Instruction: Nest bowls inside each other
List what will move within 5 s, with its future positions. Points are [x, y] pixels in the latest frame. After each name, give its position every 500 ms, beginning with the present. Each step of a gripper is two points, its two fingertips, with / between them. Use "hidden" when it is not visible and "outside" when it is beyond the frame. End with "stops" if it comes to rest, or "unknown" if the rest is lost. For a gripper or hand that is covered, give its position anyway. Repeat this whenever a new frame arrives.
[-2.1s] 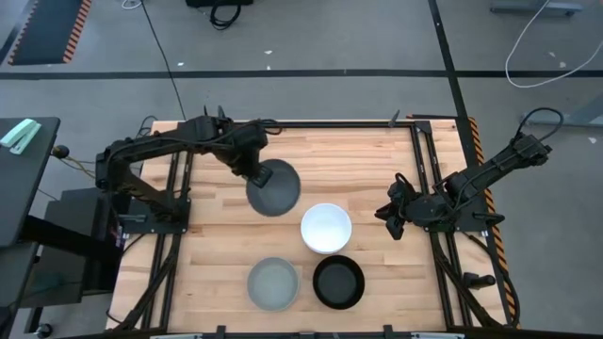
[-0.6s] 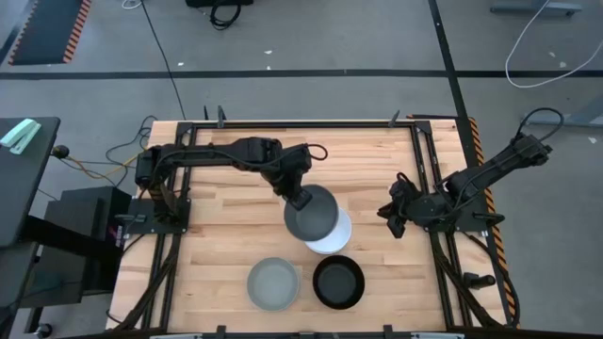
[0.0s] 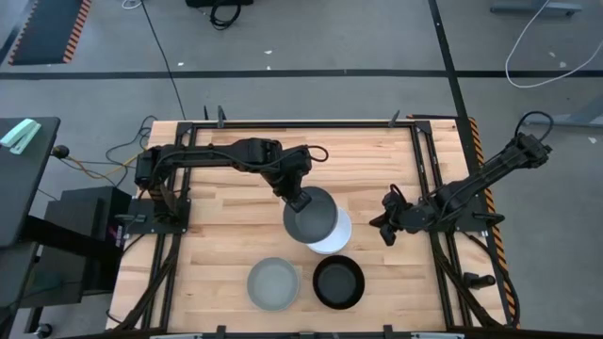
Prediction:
dark gray bowl: [310, 215] [310, 215] [308, 215] [304, 216] [296, 216] [295, 219] [299, 222] stops
white bowl: [326, 228] [325, 228] [319, 228] [304, 226] stops
robot's left gripper: [298, 200]/[298, 200] [298, 200]/[298, 200] [297, 200]/[297, 200] [288, 202]/[288, 202] [279, 201]/[279, 201] [281, 205]/[281, 205] [287, 209]/[287, 209] [289, 211]/[291, 213] [286, 208]/[290, 212] [293, 195]/[299, 201] [295, 196]/[299, 200]
robot's right gripper: [370, 223]/[370, 223] [362, 230]/[362, 230] [347, 230]/[347, 230] [328, 221]/[328, 221] [331, 215]/[332, 215] [344, 199]/[344, 199] stops

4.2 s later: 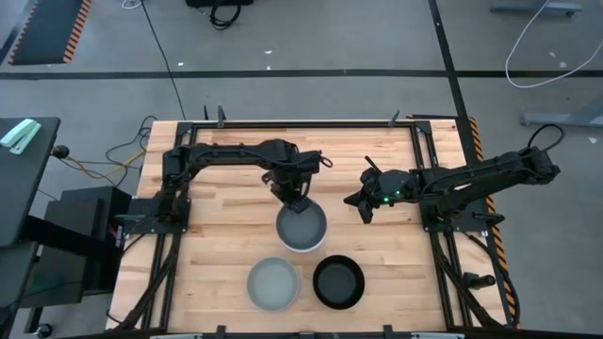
robot's left gripper: [288, 205]/[293, 209] [293, 187]/[299, 193] [296, 199]/[299, 201] [297, 200]/[298, 201] [297, 200]/[298, 201] [285, 194]/[286, 194] [277, 190]/[277, 190] [273, 187]/[274, 187] [279, 190]/[280, 192] [285, 206]/[285, 207] [277, 223]/[277, 224]
robot's right gripper: [344, 201]/[344, 200] [344, 201]/[344, 201] [344, 203]/[344, 203] [345, 206]/[345, 206] [346, 207]/[346, 207] [349, 220]/[349, 220] [363, 226]/[363, 226] [377, 234]/[378, 233] [377, 245]/[377, 245] [378, 254]/[379, 254] [373, 261]/[374, 259]

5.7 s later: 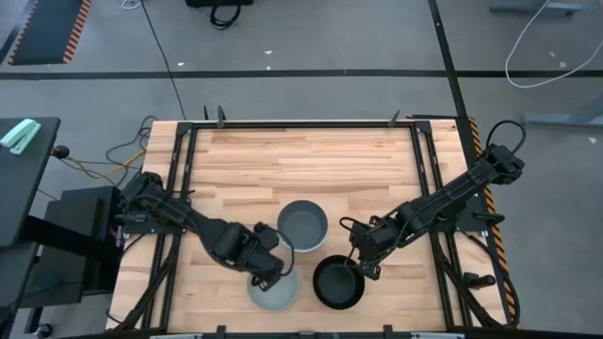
light gray bowl: [273, 283] [273, 283] [274, 284] [274, 284] [271, 290] [268, 292] [274, 271] [283, 245] [291, 219] [299, 218] [300, 221]
robot's left gripper: [262, 259]/[263, 261] [252, 271]/[255, 274] [255, 268]/[259, 273] [255, 271]/[259, 275] [256, 275]/[257, 275] [257, 275]/[257, 275] [259, 255]/[259, 255] [268, 208]/[268, 208] [279, 201]/[279, 201] [286, 199]/[286, 199] [288, 205]/[288, 205]
robot's right gripper: [360, 260]/[361, 255] [358, 263]/[359, 258] [357, 263]/[359, 257] [357, 263]/[358, 258] [356, 262]/[357, 256] [354, 259]/[356, 254] [352, 256]/[354, 251] [352, 255]/[353, 250] [349, 250]/[350, 245] stops

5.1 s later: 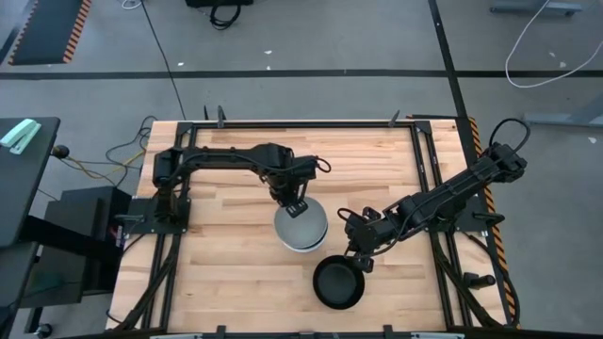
robot's left gripper: [288, 205]/[288, 205] [287, 206]/[287, 206] [286, 211]/[288, 213] [285, 208]/[289, 213] [281, 183]/[287, 191] [278, 202]/[282, 213] [273, 225]/[278, 236] [271, 229]/[278, 240] [274, 220]/[281, 230] stops
robot's right gripper: [349, 250]/[350, 244] [349, 250]/[350, 244] [349, 250]/[350, 244] [349, 250]/[350, 244] [351, 253]/[352, 248] [367, 268]/[368, 263] [365, 266]/[366, 261] [359, 259]/[360, 254] [359, 264]/[360, 260] [355, 271]/[356, 266] [353, 270]/[354, 267]

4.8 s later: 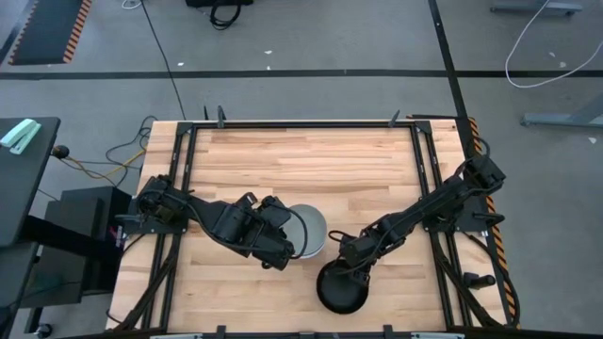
black bowl: [342, 287] [346, 283] [345, 282] [346, 275] [340, 253] [322, 218] [305, 229] [308, 221] [304, 220] stops
robot's left gripper: [275, 218]/[282, 228] [275, 218]/[282, 228] [278, 204]/[284, 213] [278, 168]/[282, 176] [274, 153]/[278, 160] [270, 143]/[273, 148] [264, 132]/[268, 137] stops
robot's right gripper: [354, 272]/[355, 268] [352, 265]/[352, 264] [350, 262]/[351, 262] [351, 251]/[351, 251] [346, 229]/[346, 229] [330, 198]/[330, 198] [312, 208]/[312, 208] [315, 200]/[315, 200] stops

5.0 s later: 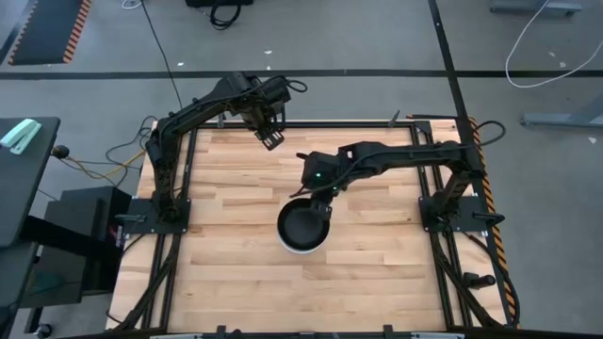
robot's left gripper: [262, 129]/[266, 134] [262, 129]/[266, 134] [263, 130]/[266, 134] [263, 131]/[267, 136] [263, 131]/[267, 136] [269, 140]/[272, 145] [281, 130]/[284, 136] [267, 137]/[270, 144] [233, 141]/[235, 149] [233, 155]/[233, 164] [204, 220]/[195, 230]
robot's right gripper: [312, 200]/[312, 197] [312, 203]/[312, 203] [313, 206]/[313, 205] [314, 208]/[314, 208] [314, 209]/[314, 209] [315, 198]/[315, 198] [346, 172]/[346, 171] [384, 171]/[384, 170] [417, 180]/[416, 179] [429, 193]/[428, 192] [454, 202]/[452, 202]

